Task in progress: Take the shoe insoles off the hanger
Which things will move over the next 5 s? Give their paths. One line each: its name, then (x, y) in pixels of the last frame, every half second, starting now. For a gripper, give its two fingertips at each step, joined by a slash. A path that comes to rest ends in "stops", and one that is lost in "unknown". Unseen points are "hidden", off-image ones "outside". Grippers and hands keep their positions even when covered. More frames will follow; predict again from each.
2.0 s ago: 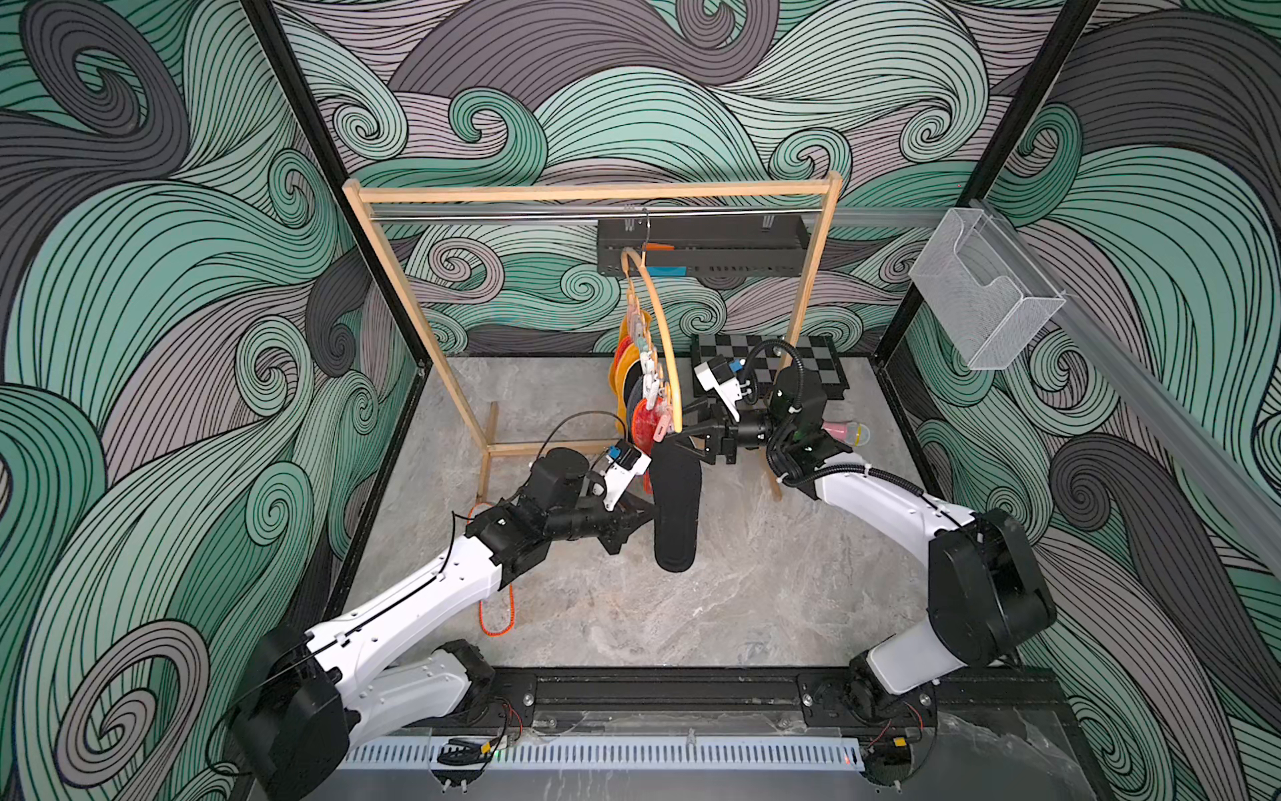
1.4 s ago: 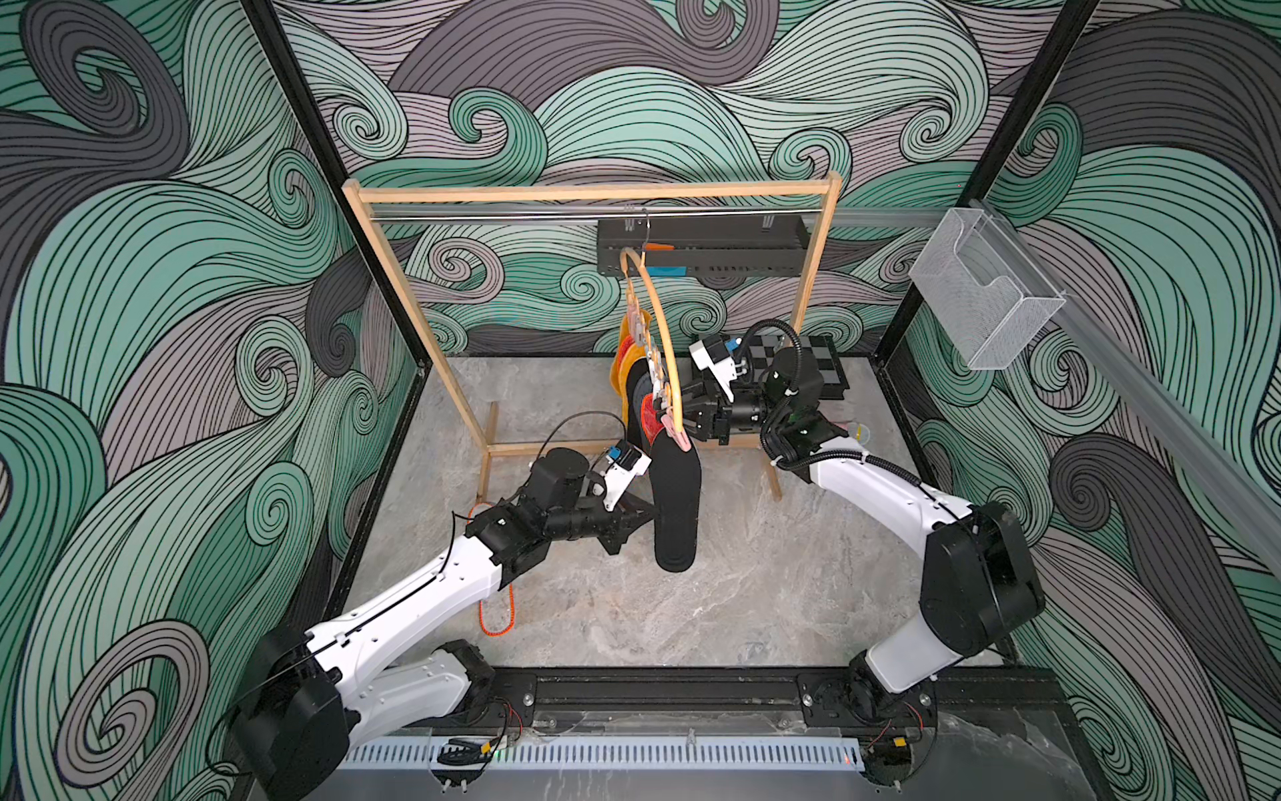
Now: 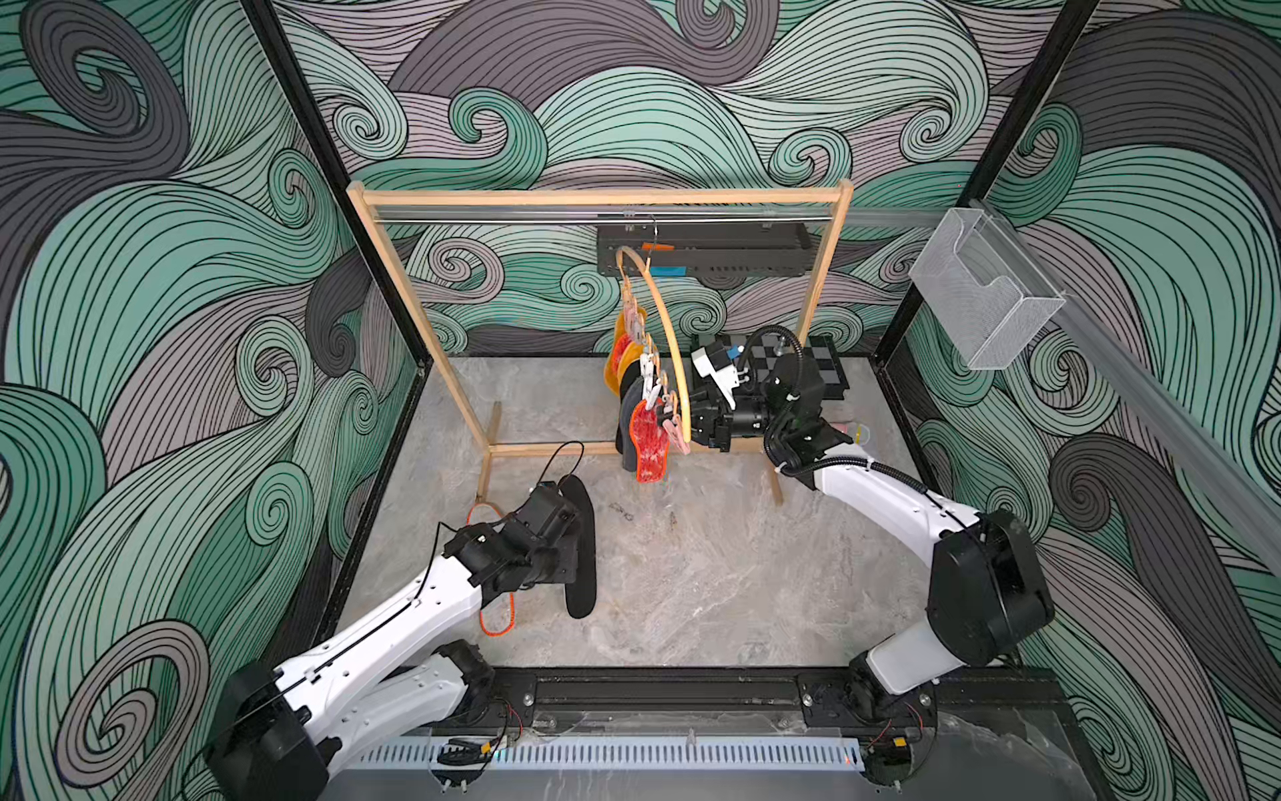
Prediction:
black insole: (576, 547) (568, 558) (561, 569) (558, 576) (558, 577) (551, 578) (540, 581) stops
robot's left gripper: (563, 559)/(564, 559) (549, 564)/(550, 564) (542, 575)/(543, 575) (518, 579)/(541, 579) (561, 545)/(575, 545) (585, 569)/(593, 568) (560, 577)/(569, 576) (572, 531)/(591, 530) (587, 516)/(608, 519) (591, 512)/(612, 516) (549, 519)/(571, 525)

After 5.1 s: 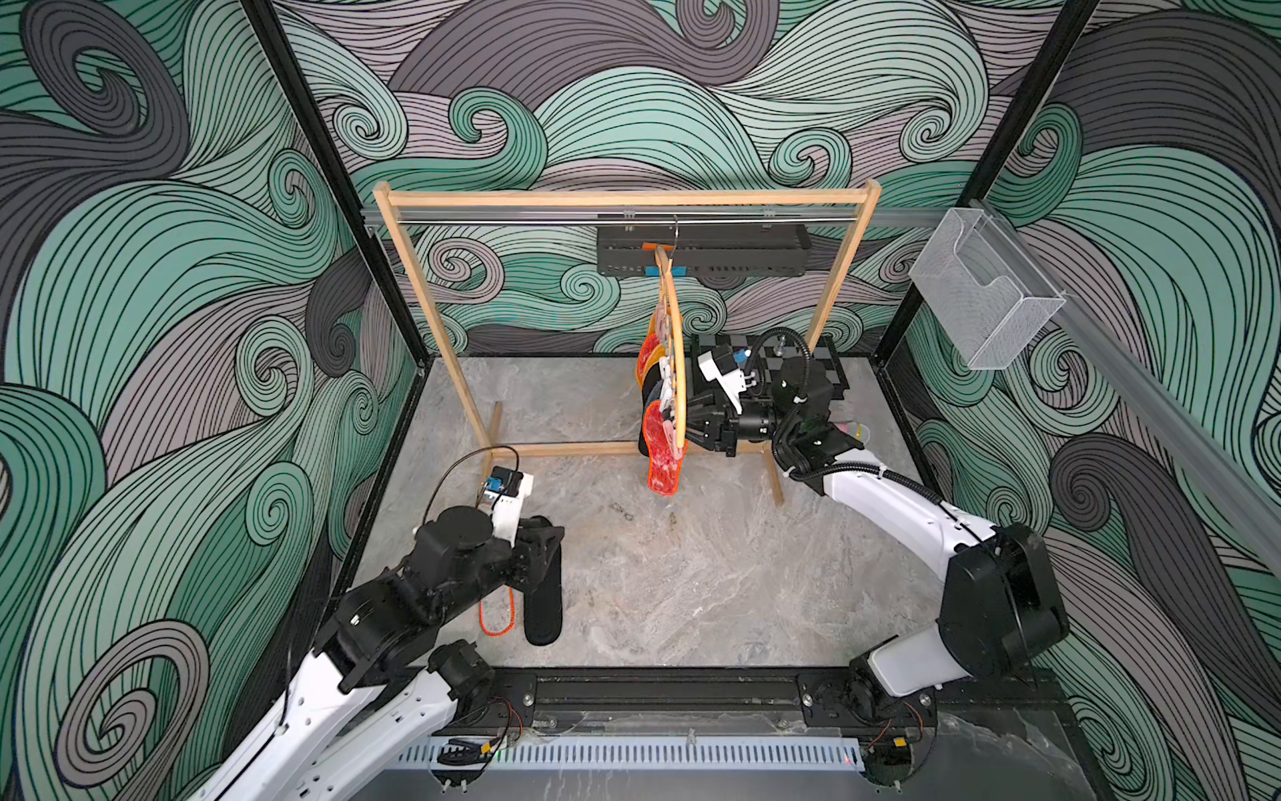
red patterned insole: (660, 447) (660, 447) (658, 447) (645, 444) (637, 441) (632, 440) (623, 440) (621, 439) (621, 437) (625, 443) (628, 448)
arched wooden clip hanger: (670, 344) (669, 344) (663, 344) (646, 343) (640, 340) stops
robot's left gripper: (542, 523)/(564, 530) (536, 525)/(559, 532) (536, 525)/(559, 533) (539, 526)/(563, 535) (551, 532)/(576, 542) (576, 505)/(606, 516) (590, 445)/(617, 459) (591, 420)/(612, 440) (611, 410)/(620, 437) (627, 430)/(627, 444) (629, 445)/(629, 446)
robot's right gripper: (663, 424)/(663, 416) (664, 439)/(666, 422) (699, 515)/(705, 495) (725, 552)/(734, 528) (725, 552)/(736, 531) (741, 561)/(753, 539) (743, 555)/(757, 537) (737, 560)/(752, 543) (734, 565)/(747, 548) stops

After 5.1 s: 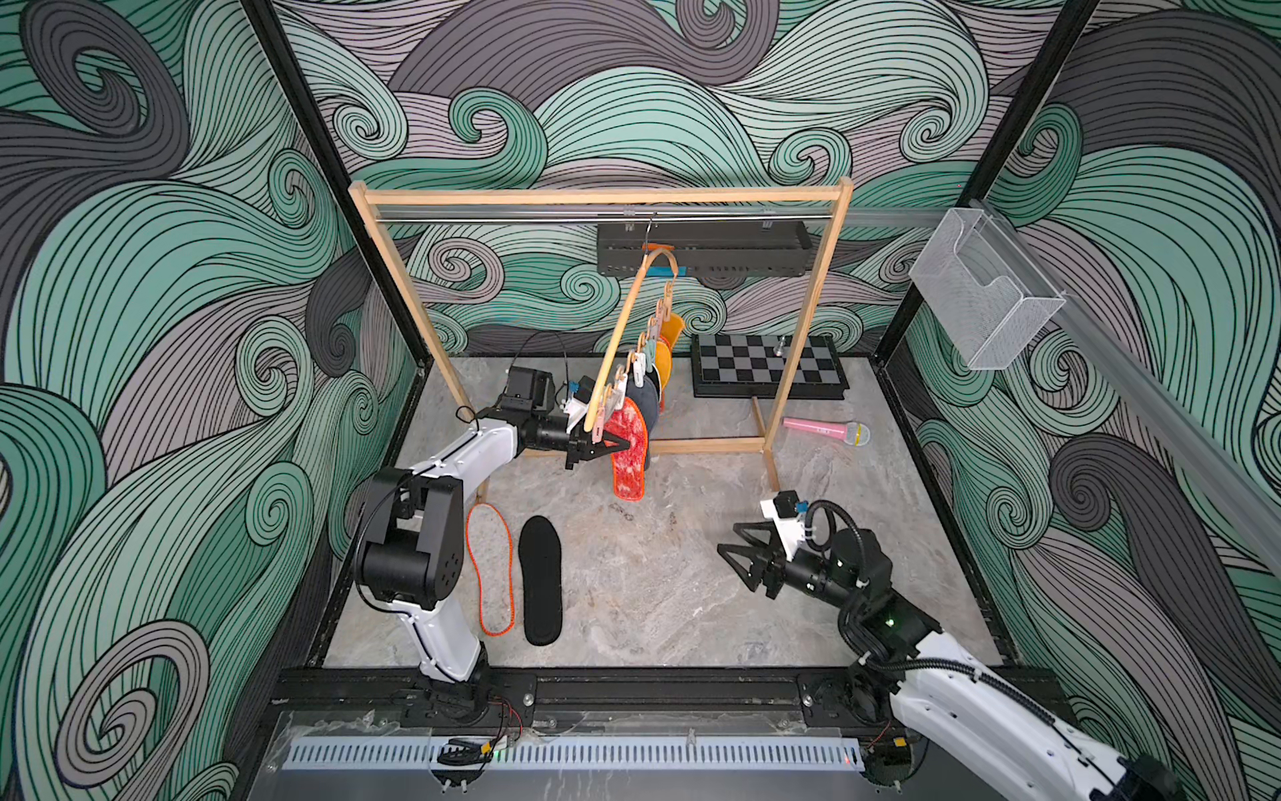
red patterned insole: (628, 449) (628, 451) (628, 453) (628, 454) (627, 456) (627, 468) (623, 474) (603, 539) (594, 574) (591, 585) (590, 587)
robot's left gripper: (629, 443)/(629, 445) (629, 447)/(629, 448) (629, 446)/(629, 448) (629, 449)/(629, 450) (629, 449)/(629, 450) (630, 453)/(630, 454) (626, 469)/(627, 470) (602, 518)/(603, 518) (595, 564)/(596, 563) (574, 568)/(590, 564) (558, 544)/(578, 541)
robot's right gripper: (717, 549)/(733, 530) (650, 438)/(661, 416) (629, 415)/(632, 397) (611, 400)/(613, 381) (609, 392)/(609, 385) stops

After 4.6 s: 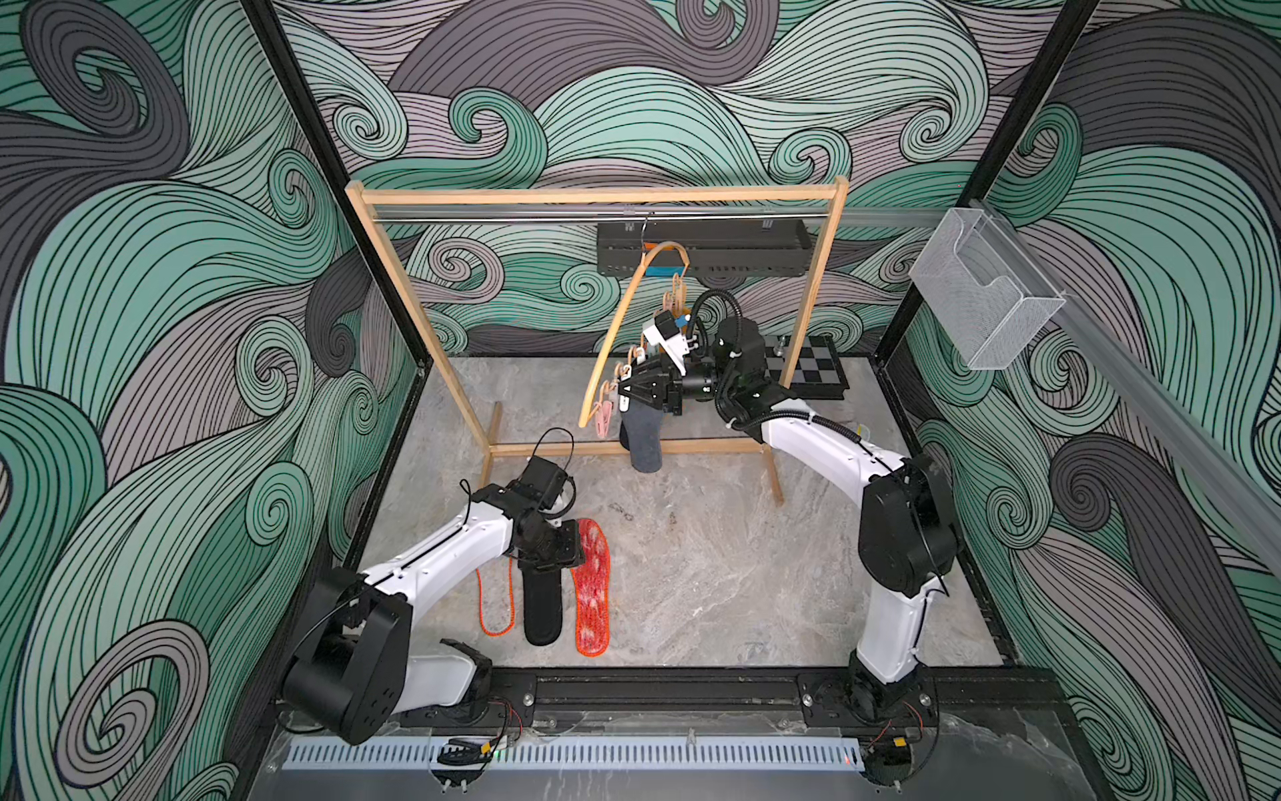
robot's left gripper: (564, 565)/(583, 560) (560, 524)/(580, 522) stops
robot's right gripper: (616, 386)/(616, 380) (616, 387)/(616, 381) (616, 388)/(616, 382) (616, 388)/(617, 382) (616, 387)/(616, 382) (616, 387)/(616, 381) (617, 392)/(618, 380) (630, 420)/(633, 407) (661, 459)/(667, 444) (714, 553)/(720, 531) (729, 573)/(737, 551)

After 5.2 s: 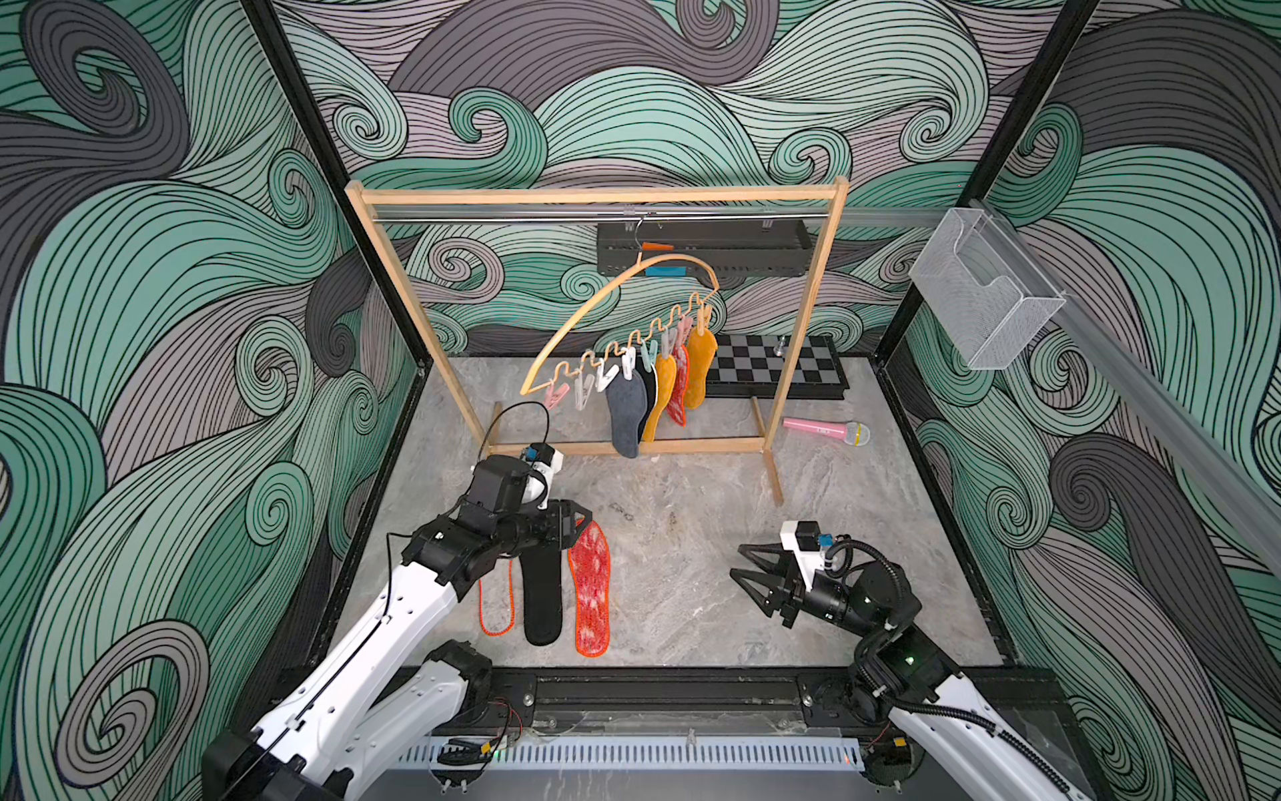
blue-grey insole: (624, 409) (621, 411) (618, 413) (625, 417) (640, 429) (652, 439) stops
arched wooden clip hanger: (622, 324) (621, 322) (620, 320) (621, 323) (627, 329) (634, 335) (643, 338) (647, 340) (645, 341) (634, 340) (631, 337)
robot's left gripper: (569, 515)/(590, 516) (589, 474)/(613, 477) (586, 427)/(607, 440) (601, 400)/(613, 420) (631, 405)/(633, 428) (652, 437)/(652, 443) (651, 444)/(651, 445) (644, 451)/(644, 452) stops
robot's right gripper: (729, 572)/(738, 550) (729, 573)/(738, 551) (728, 575)/(736, 554) (724, 574)/(734, 555) (723, 574)/(733, 554) (723, 574)/(733, 555) (723, 574)/(733, 554) (711, 549)/(722, 530) (676, 466)/(690, 448) (664, 395)/(671, 378) (641, 393)/(642, 376)

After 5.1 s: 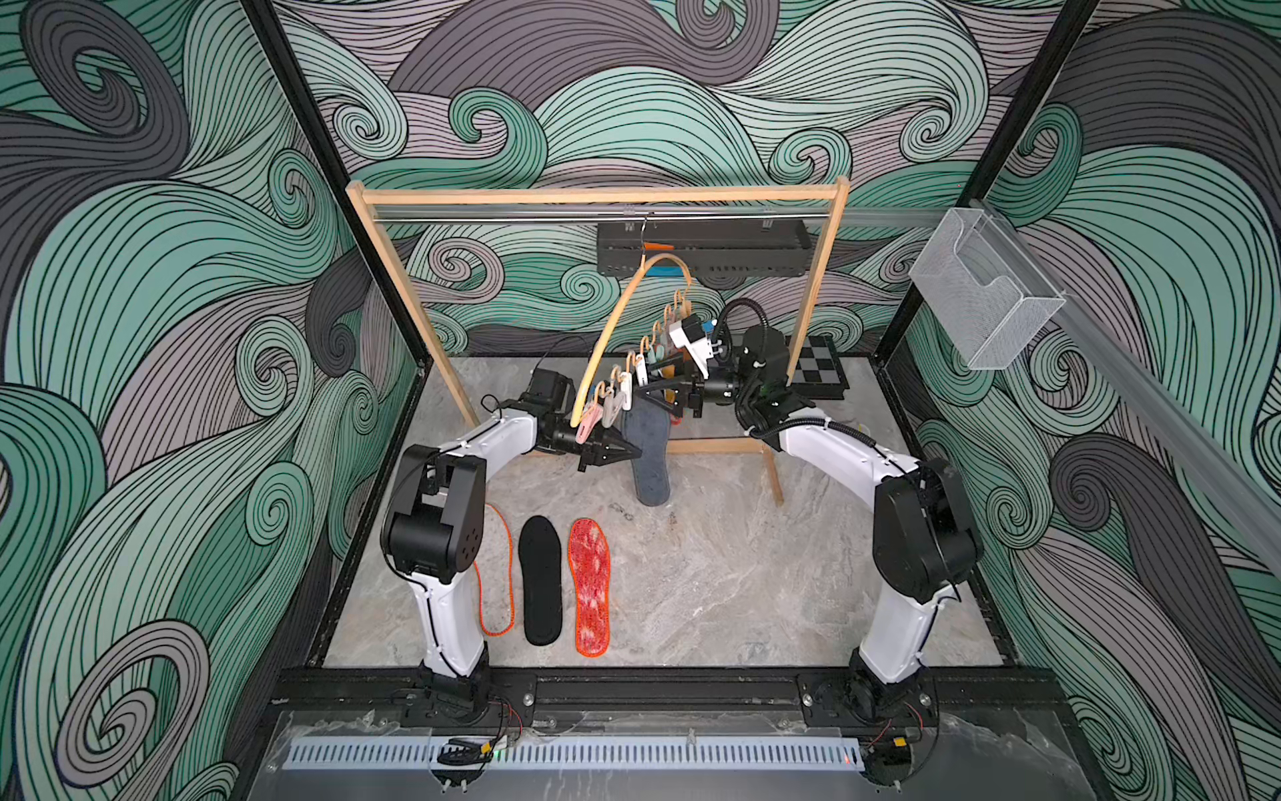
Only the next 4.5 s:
blue-grey insole: (648, 447) (650, 449) (650, 449) (650, 454) (649, 460) (648, 477) (646, 514) (640, 562) (638, 582) (637, 587)
robot's left gripper: (640, 452)/(640, 453) (640, 453)/(640, 454) (639, 453)/(639, 454) (639, 454)/(639, 455) (640, 456)/(640, 456) (640, 490)/(641, 491) (638, 510)/(639, 510) (636, 563)/(637, 563) (624, 580)/(632, 579) (611, 570)/(627, 569)

